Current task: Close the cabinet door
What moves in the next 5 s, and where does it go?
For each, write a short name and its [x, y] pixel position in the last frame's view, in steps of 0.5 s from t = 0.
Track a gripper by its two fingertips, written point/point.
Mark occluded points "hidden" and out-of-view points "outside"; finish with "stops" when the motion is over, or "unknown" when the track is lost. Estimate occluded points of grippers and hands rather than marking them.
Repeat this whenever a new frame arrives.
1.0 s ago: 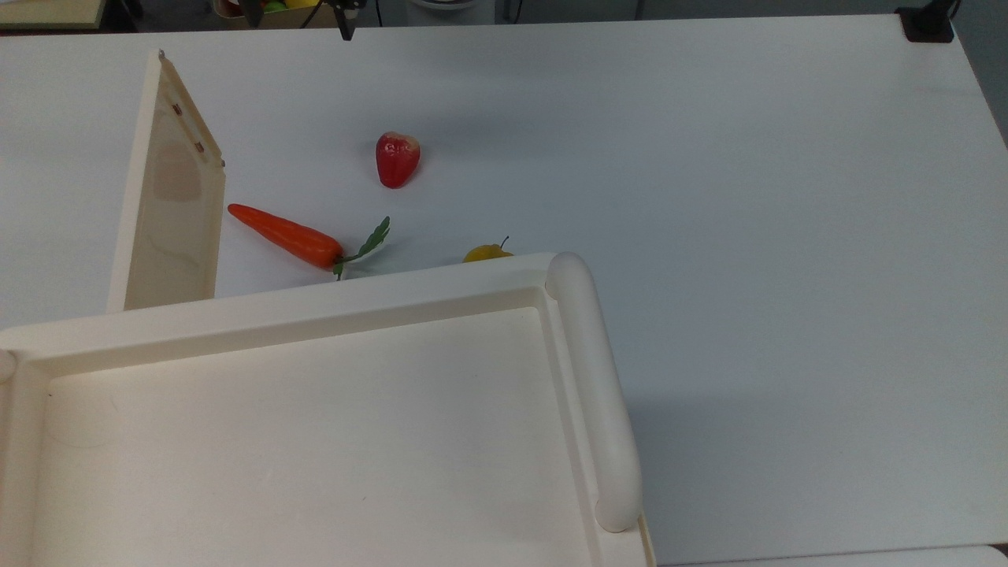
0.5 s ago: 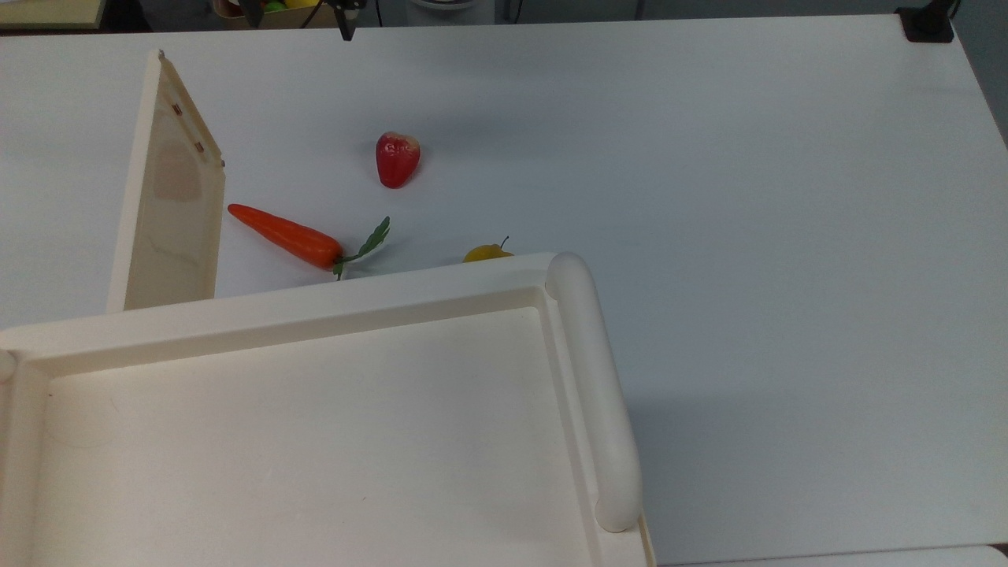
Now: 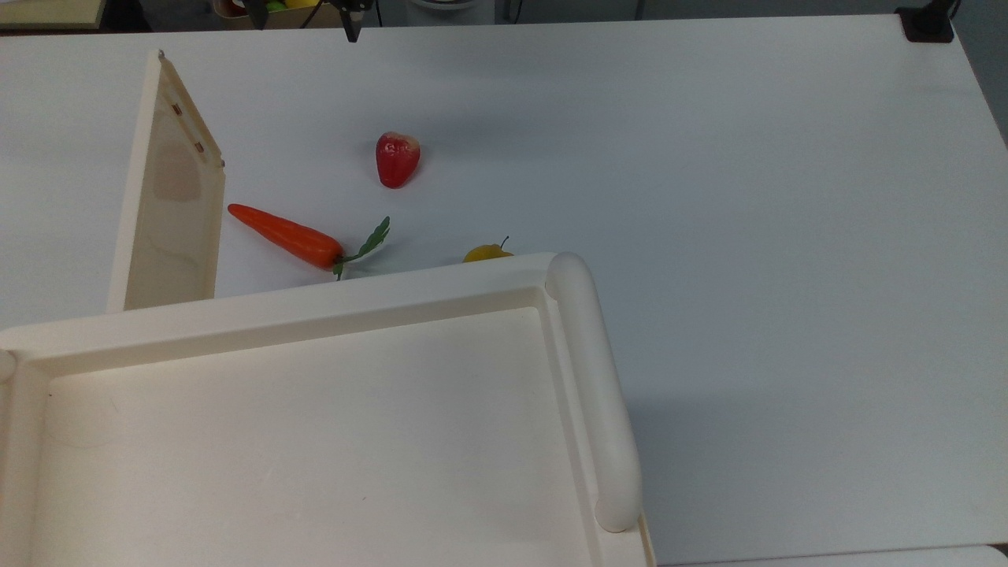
cream cabinet door: [172, 225] [172, 225] [172, 225] [172, 225] [172, 225] [172, 225] [176, 225] [206, 229] [270, 252] [320, 287] hidden
black two-finger gripper: [260, 27]/[353, 39] [295, 42]/[327, 44] [272, 36]/[287, 36] [219, 50]/[227, 50] [151, 85]/[161, 84] [110, 128]/[122, 126] [107, 171]/[120, 168] [151, 193]/[163, 190] [253, 218]/[267, 216] [355, 270]/[377, 269] [405, 305]/[428, 303]

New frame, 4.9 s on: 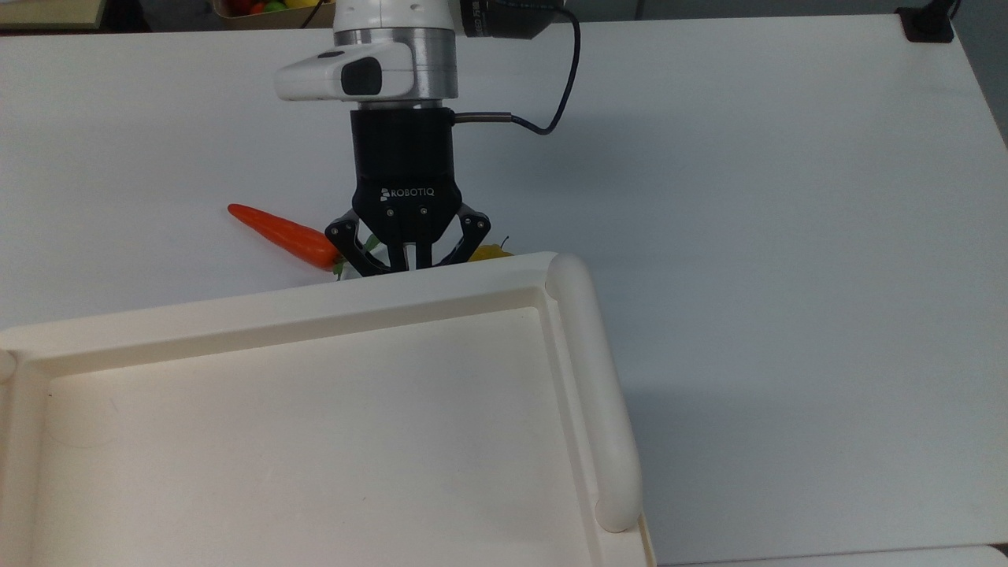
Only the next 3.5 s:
black two-finger gripper: [402, 299]/[425, 298] [412, 319]/[436, 318] [402, 309]/[424, 307] [384, 278]/[405, 277] [338, 162]/[358, 163] [282, 50]/[337, 55] outside outside

